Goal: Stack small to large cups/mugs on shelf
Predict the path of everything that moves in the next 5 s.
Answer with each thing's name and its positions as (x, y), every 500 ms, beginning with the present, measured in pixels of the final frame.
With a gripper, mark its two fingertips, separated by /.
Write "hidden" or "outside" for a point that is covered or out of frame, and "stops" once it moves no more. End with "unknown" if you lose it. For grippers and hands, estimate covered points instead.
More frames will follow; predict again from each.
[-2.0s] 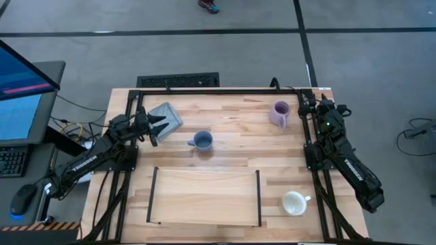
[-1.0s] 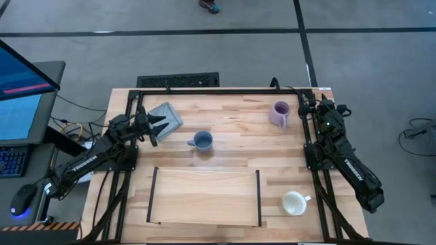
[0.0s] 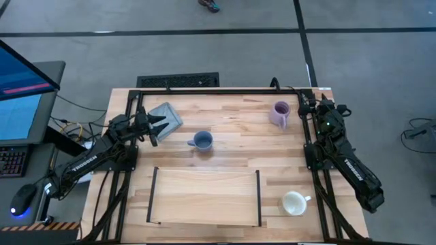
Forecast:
robot's right gripper: (313, 94)/(322, 94) (313, 94)/(322, 94) (310, 93)/(319, 93) (307, 89)/(314, 86) (310, 78)/(318, 72) (309, 71)/(316, 62) (317, 78)/(323, 68) (315, 101)/(319, 92) (317, 119)/(319, 111) (312, 130)/(313, 122) (310, 138)/(309, 130)

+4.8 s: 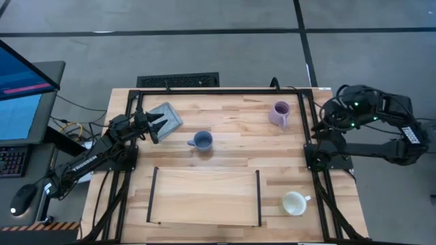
robot's right gripper: (310, 138)/(310, 130) (311, 139)/(310, 131) (310, 137)/(309, 130) (312, 137)/(311, 129) (308, 142)/(308, 134) (304, 149)/(302, 141) (300, 160)/(298, 151) (302, 165)/(301, 156) (307, 179)/(306, 169) (315, 191)/(314, 181) (315, 198)/(315, 188)

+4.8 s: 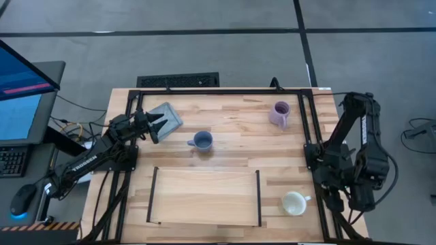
robot's right gripper: (315, 194)/(315, 184) (315, 208)/(314, 198) (310, 214)/(310, 204) (306, 211)/(307, 202) (313, 213)/(312, 203) (314, 207)/(313, 197) (313, 205)/(314, 194) (313, 204)/(313, 194) (311, 203)/(311, 193) (306, 202)/(306, 192) (304, 207)/(304, 198)

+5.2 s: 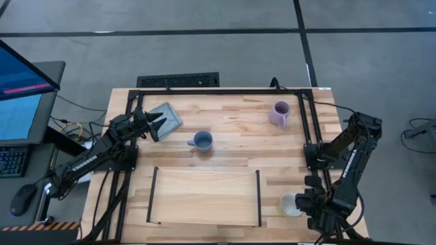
pale yellow-green mug: (292, 204) (291, 203) (290, 203) (290, 201) (290, 199) (288, 198) (288, 194) (288, 188) (287, 182) (282, 174) (273, 165)
robot's right gripper: (304, 207)/(304, 199) (304, 208)/(303, 203) (302, 207)/(302, 203) (301, 206)/(301, 203) (302, 205)/(302, 201) (301, 203)/(301, 199) (300, 201)/(301, 198) (301, 196)/(301, 193) (303, 186)/(304, 182) (296, 182)/(297, 178) (287, 171)/(288, 167)

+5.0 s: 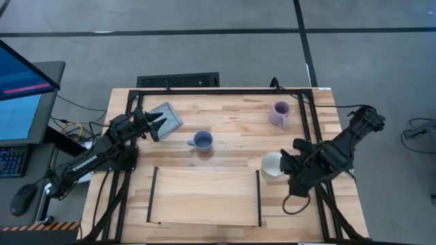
pale yellow-green mug: (273, 165) (267, 149) (262, 145) (255, 153) (247, 164) (240, 174) (238, 175) (240, 175) (243, 182) (242, 183) (239, 186)
robot's right gripper: (287, 171)/(288, 167) (280, 156)/(281, 153) (275, 151)/(276, 147) (263, 150)/(264, 147) (257, 165)/(258, 161) (254, 179)/(254, 175) (250, 184)/(251, 181) (252, 182)/(254, 179) (255, 192)/(257, 189) stops

